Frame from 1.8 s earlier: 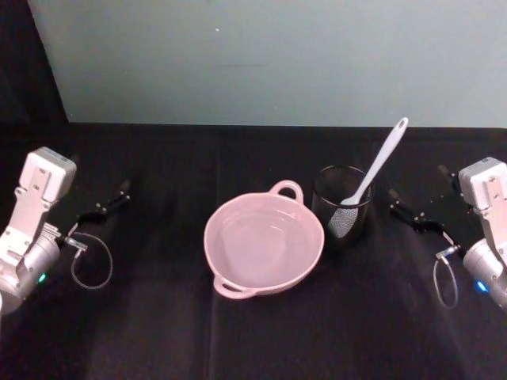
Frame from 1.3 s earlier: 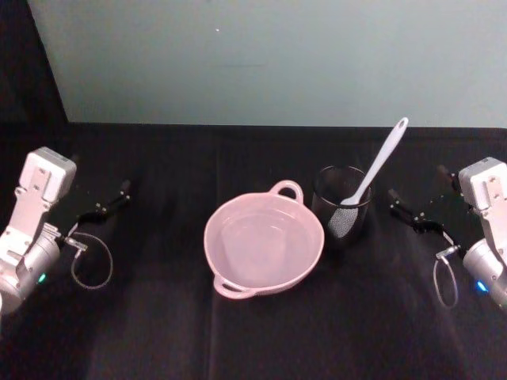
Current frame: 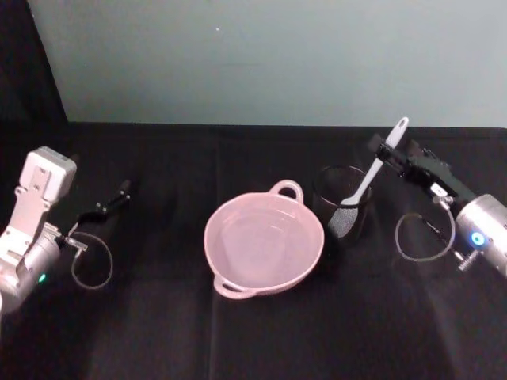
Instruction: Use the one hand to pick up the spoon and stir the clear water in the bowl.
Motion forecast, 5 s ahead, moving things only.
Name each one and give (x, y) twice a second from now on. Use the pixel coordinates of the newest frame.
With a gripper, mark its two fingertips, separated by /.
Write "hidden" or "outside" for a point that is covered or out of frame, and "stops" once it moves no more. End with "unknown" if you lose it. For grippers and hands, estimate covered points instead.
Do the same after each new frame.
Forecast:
white silicone spoon: (368, 180) (368, 180) (368, 180) (369, 170) (362, 133) (357, 110) (356, 108) (286, 131) (251, 174) (240, 192) (280, 173)
robot's right gripper: (372, 140)/(405, 143) (370, 127)/(399, 133) (382, 129)/(396, 132) (387, 123)/(392, 123) (367, 76)/(372, 74) (356, 51)/(361, 48) (357, 52)/(362, 49) (278, 70)/(283, 66) (231, 151)/(235, 147) (229, 142)/(234, 139) (283, 118)/(288, 116)

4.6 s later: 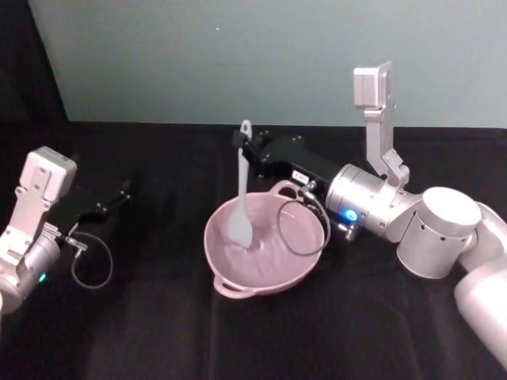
white silicone spoon: (242, 187) (289, 169) (280, 188) (259, 182) (256, 180) (279, 183) (255, 190) (253, 184) (287, 179) (262, 198) (239, 198)
robot's right gripper: (237, 136)/(241, 133) (289, 119)/(294, 117) (275, 140)/(280, 137) (234, 143)/(239, 140) (268, 114)/(273, 112) (288, 129)/(293, 127) (231, 150)/(236, 147) (240, 133)/(244, 131) (297, 122)/(302, 120) (250, 154)/(255, 151) (217, 147)/(222, 144)

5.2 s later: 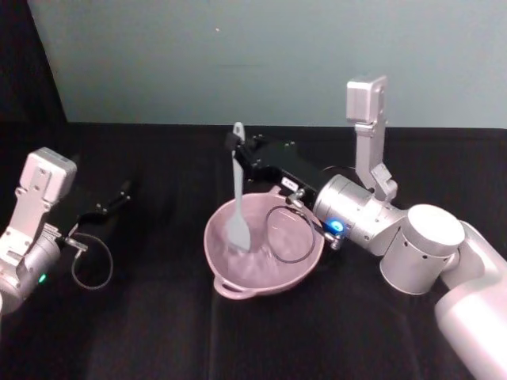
white silicone spoon: (238, 190) (290, 180) (270, 199) (240, 207) (260, 185) (297, 178) (278, 177) (259, 176) (249, 181) (245, 189) (240, 197)
robot's right gripper: (232, 138)/(236, 135) (290, 130)/(295, 128) (269, 148)/(274, 146) (219, 156)/(224, 154) (258, 129)/(263, 127) (295, 129)/(300, 127) (245, 152)/(250, 150) (233, 135)/(238, 133) (274, 113)/(279, 111) (283, 124)/(288, 121) (232, 148)/(237, 146)

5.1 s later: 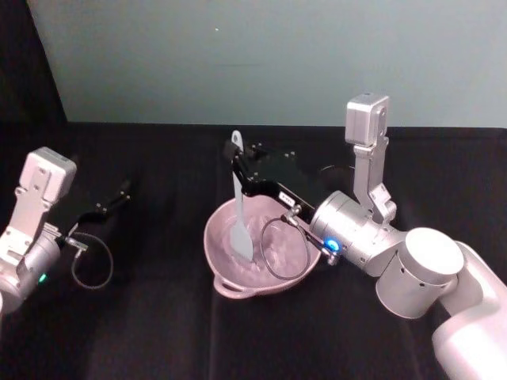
white silicone spoon: (239, 199) (265, 184) (282, 176) (259, 195) (239, 183) (298, 102) (343, 106) (346, 139) (343, 170) (351, 176) (359, 180)
robot's right gripper: (227, 147)/(232, 144) (237, 130)/(242, 128) (284, 122)/(289, 120) (242, 149)/(247, 146) (220, 134)/(226, 131) (286, 39)/(292, 36) (344, 37)/(350, 34) (338, 93)/(343, 92) (348, 115)/(353, 114) (360, 124)/(367, 125) (376, 130)/(399, 137)

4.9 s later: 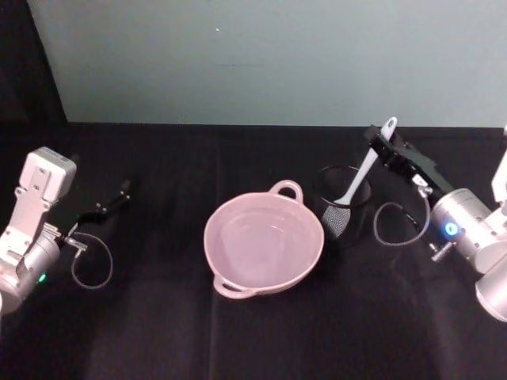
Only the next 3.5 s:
robot's right gripper: (371, 132)/(390, 137) (388, 123)/(427, 125) (400, 159)/(445, 146) (403, 173)/(449, 157) (397, 166)/(443, 149) (394, 170)/(440, 154) stops

